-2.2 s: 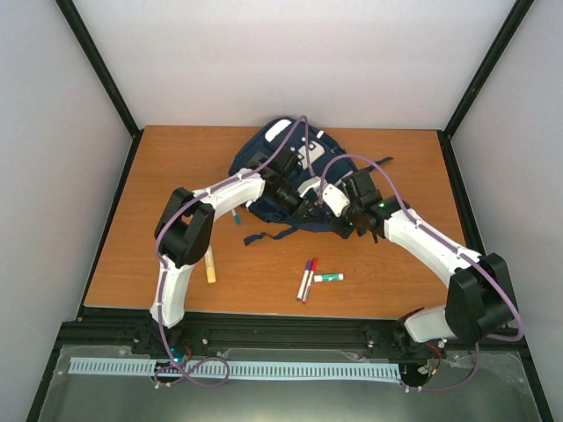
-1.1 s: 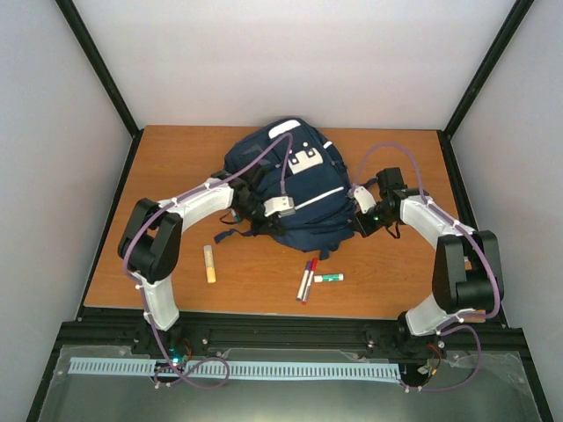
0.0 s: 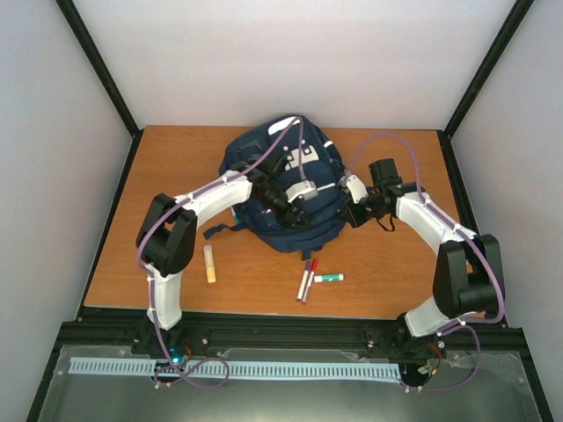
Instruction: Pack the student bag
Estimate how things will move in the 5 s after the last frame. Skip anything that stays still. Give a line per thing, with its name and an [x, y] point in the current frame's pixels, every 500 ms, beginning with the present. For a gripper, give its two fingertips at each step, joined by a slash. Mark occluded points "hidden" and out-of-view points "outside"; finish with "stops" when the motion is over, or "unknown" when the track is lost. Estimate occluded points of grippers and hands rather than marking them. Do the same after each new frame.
white and green glue stick: [329, 277] [329, 277] [329, 277] [329, 277] [329, 277] [329, 277] [329, 277] [329, 277] [329, 277] [329, 275] [332, 260]
robot's left gripper: [308, 220]/[312, 229] [317, 222]/[317, 223] [312, 223]/[312, 223] [308, 225]/[308, 225] [307, 226]/[307, 226] [306, 224]/[306, 224] [312, 200]/[319, 215] [278, 180]/[295, 203] [230, 181]/[259, 197] [239, 194]/[263, 209] [254, 194]/[270, 207]
robot's right gripper: [339, 216]/[339, 216] [340, 220]/[340, 219] [347, 213]/[347, 213] [350, 194]/[351, 194] [347, 184]/[348, 184] [346, 177]/[351, 175] [365, 187]/[374, 180] [342, 269]/[344, 253] [333, 281]/[332, 267] [329, 283]/[327, 276] [336, 255]/[336, 250]

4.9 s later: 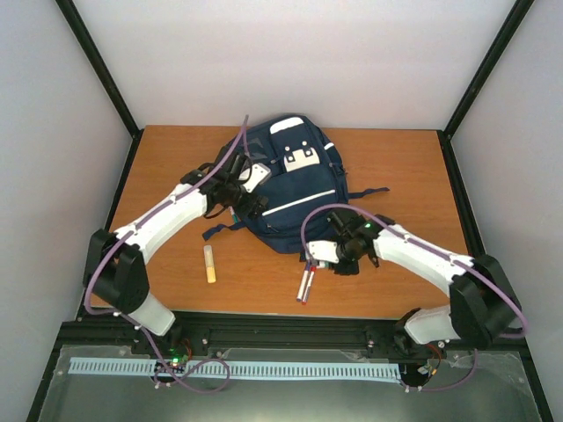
white and green glue stick: [328, 265] [349, 243] [357, 234] [358, 236] [359, 232] [358, 225] [357, 219] hidden hidden hidden hidden
robot's left gripper: [248, 194]/[267, 208] [282, 197]/[296, 222] [291, 206]/[299, 227] [293, 202]/[301, 224] [294, 200]/[302, 221] [292, 206]/[296, 219] [296, 200]/[296, 201] [290, 180]/[291, 181] [283, 173]/[283, 173] [283, 168]/[283, 168] [283, 173]/[284, 173]
robot's right gripper: [331, 267]/[331, 262] [356, 236]/[358, 232] [356, 238]/[358, 233] [356, 239]/[358, 234] [360, 240]/[363, 236] [360, 241]/[363, 237] [358, 237]/[361, 233] [348, 203]/[350, 198] [320, 186]/[320, 181] [305, 180]/[304, 168] [321, 216]/[321, 203]

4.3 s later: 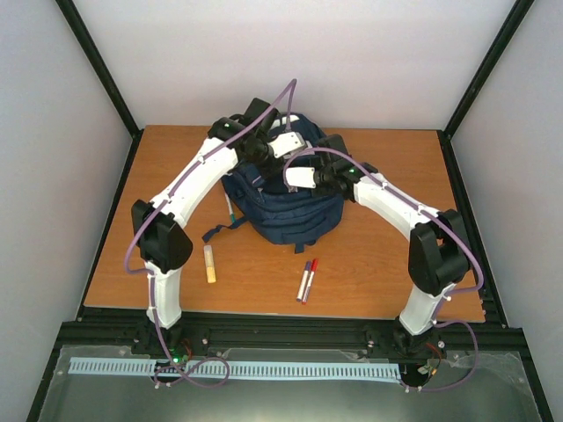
red-capped marker: [310, 280] [310, 280] [310, 280] [310, 280] [310, 281] [314, 282] [322, 284] hidden hidden hidden hidden
robot's right gripper: [304, 180]/[304, 171] [315, 190]/[315, 177] [319, 258]/[316, 250] [308, 274]/[304, 268] [311, 279]/[307, 274] [313, 281]/[309, 276] [325, 286]/[323, 284] [324, 248]/[323, 246] [308, 188]/[308, 186] [309, 187]/[308, 174] [318, 181]/[322, 165]

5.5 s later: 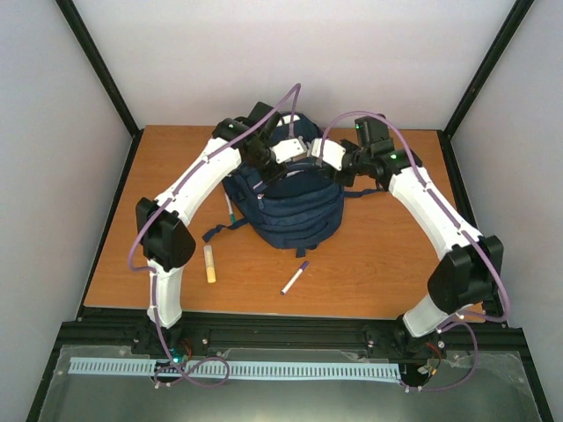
navy blue backpack: [285, 181] [285, 181] [284, 182] [295, 188] [318, 194] [328, 196] stops
purple-capped marker: [295, 277] [295, 277] [295, 277] [297, 279] [300, 283] [300, 284] [300, 284] [300, 284] [300, 280] [299, 276] [291, 244]
robot's left gripper: [284, 175]/[284, 176] [283, 176]/[283, 176] [277, 169]/[285, 181] [231, 188]/[233, 188] [269, 184]/[270, 184] [264, 146]/[276, 153] [254, 244]/[261, 256] [272, 276]/[278, 291] [284, 278]/[290, 289] [290, 279]/[291, 281] [271, 247]/[271, 249]
robot's right gripper: [319, 172]/[322, 158] [313, 176]/[317, 159] [311, 173]/[312, 170] [324, 178]/[325, 177] [348, 191]/[348, 191] [359, 189]/[359, 189] [356, 187]/[356, 187] stops

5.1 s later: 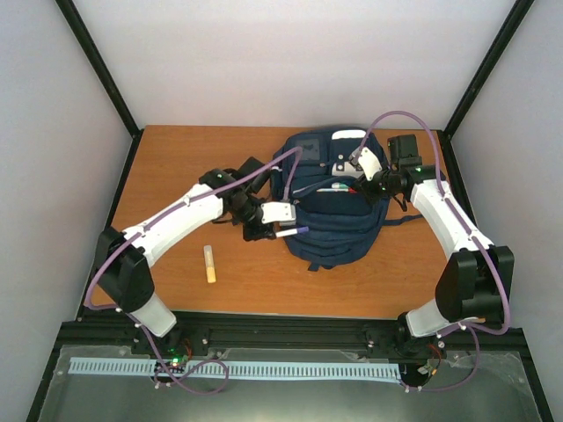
purple-capped marker: [288, 232] [309, 216] [330, 199] [336, 189] [340, 183] stops
robot's left gripper: [274, 235]/[274, 237] [304, 190]/[305, 192] [318, 198]/[318, 200] [316, 174]/[324, 200] [302, 165]/[315, 196] [221, 150]/[252, 164] [206, 178]/[238, 175] [219, 198]/[239, 192] [223, 203]/[239, 198] [223, 202]/[231, 200] [224, 211]/[229, 211]

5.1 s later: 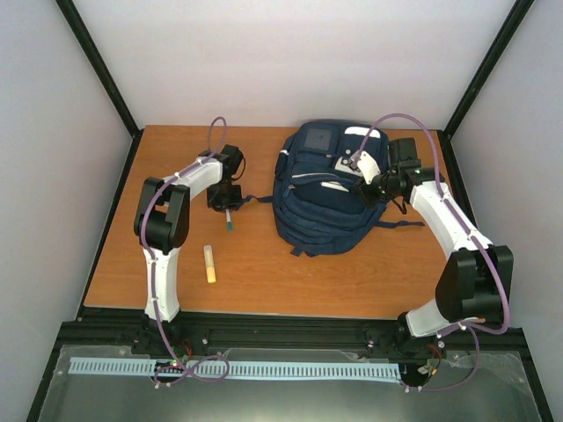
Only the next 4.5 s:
green-capped marker: [228, 214] [245, 206] [265, 196] hidden hidden hidden hidden [335, 188] stops
robot's left gripper: [224, 211]/[229, 211] [225, 212]/[228, 212] [258, 186]/[260, 187] [306, 199]/[307, 201] [337, 211]/[336, 214] [341, 182]/[338, 200] [307, 186]/[308, 206] [234, 202]/[251, 216] [187, 241]/[209, 240] [195, 248]/[213, 245]
robot's right gripper: [351, 190]/[351, 190] [352, 191]/[352, 191] [351, 186]/[352, 186] [351, 179]/[352, 179] [350, 179]/[350, 179] [350, 179]/[350, 178] [350, 180]/[350, 179] stops

